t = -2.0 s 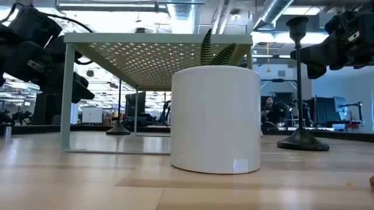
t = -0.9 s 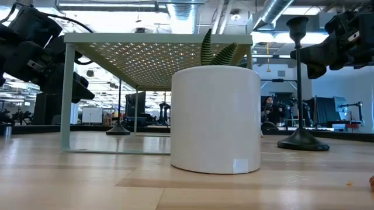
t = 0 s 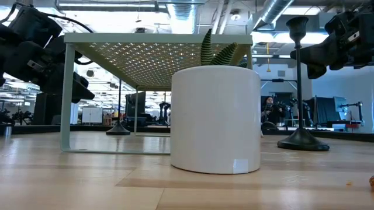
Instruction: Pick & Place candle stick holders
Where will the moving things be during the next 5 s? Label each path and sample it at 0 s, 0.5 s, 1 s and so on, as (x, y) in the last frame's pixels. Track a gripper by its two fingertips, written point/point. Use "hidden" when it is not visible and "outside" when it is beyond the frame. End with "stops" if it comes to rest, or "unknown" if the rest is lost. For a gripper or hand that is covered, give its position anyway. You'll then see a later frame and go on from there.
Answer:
robot's left gripper: (93, 99)/(92, 99) (93, 99)/(92, 99) (93, 99)/(92, 99) (94, 97)/(93, 97) (103, 76)/(103, 76) (108, 61)/(108, 61) (114, 71)/(114, 71) (113, 73)/(113, 73) (108, 81)/(112, 81) (108, 81)/(115, 81) (114, 82)/(121, 82)

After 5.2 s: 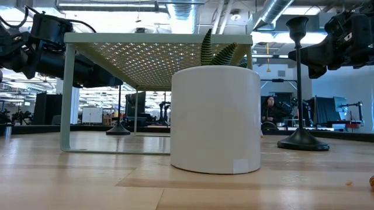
black candlestick holder: (119, 103) (119, 103) (119, 103) (118, 103) (119, 91) (126, 58) (137, 38) (153, 29) (155, 26) (154, 32) (153, 36)
robot's left gripper: (115, 82)/(121, 82) (120, 82)/(127, 82) (121, 82)/(126, 82) (122, 82)/(124, 82) (123, 81)/(124, 81) (132, 47)/(133, 47) (145, 25)/(146, 25) (159, 14)/(159, 14) (160, 7)/(160, 6) (160, 15)/(161, 14) (162, 21)/(163, 20)

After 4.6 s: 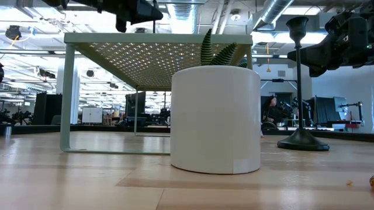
robot's left gripper: (160, 16)/(161, 15) (161, 22)/(163, 20) (155, 16)/(159, 13) (150, 15)/(155, 10) (148, 17)/(154, 11) (134, 11)/(136, 3) outside (133, 14)/(131, 12) (131, 16)/(131, 16) (131, 16)/(131, 16) (135, 9)/(135, 9)

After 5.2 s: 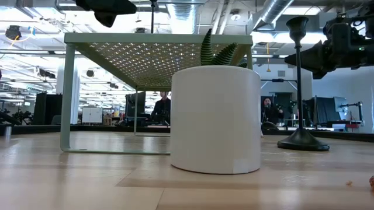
robot's left gripper: (135, 10)/(135, 9) (135, 3)/(135, 3) (135, 3)/(135, 2) (135, 3)/(135, 3) (135, 3)/(135, 3) (137, 3)/(136, 3) outside (102, 12)/(102, 12) (104, 9)/(104, 9) stops
robot's right gripper: (284, 61)/(284, 61) (284, 61)/(284, 61) (284, 61)/(284, 61) (284, 61)/(284, 61) (284, 61)/(284, 61) (284, 61)/(284, 61) (284, 59)/(284, 59) (299, 67)/(299, 67) (306, 70)/(306, 70) (310, 76)/(310, 76) (301, 77)/(294, 84)

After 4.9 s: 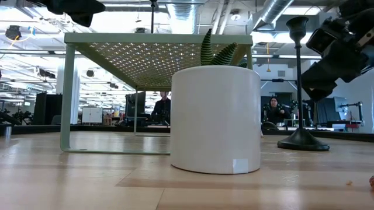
black candlestick holder: (301, 85) (301, 85) (299, 78) (287, 47) (276, 16) (229, 24) (196, 34) (184, 44) stops
robot's right gripper: (299, 78)/(295, 83) (308, 66)/(292, 81) (285, 69)/(283, 72) (284, 50)/(283, 51) (257, 5)/(257, 5) (217, 7)/(217, 7) (185, 19)/(185, 19) (174, 35)/(174, 35) (175, 40)/(175, 40) (176, 39)/(176, 39) (178, 37)/(178, 37)

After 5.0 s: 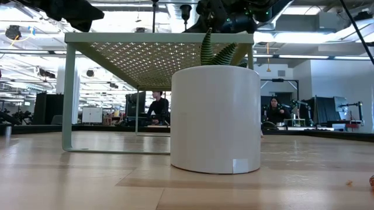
robot's right gripper: (178, 37)/(178, 37) (179, 34)/(179, 34) (178, 32)/(178, 32) (179, 33)/(179, 33) (180, 35)/(179, 39) (197, 22)/(194, 31) (228, 31)/(226, 39) (237, 61)/(236, 63) (249, 64)/(249, 65) (244, 73)/(244, 73) (235, 87)/(236, 88)

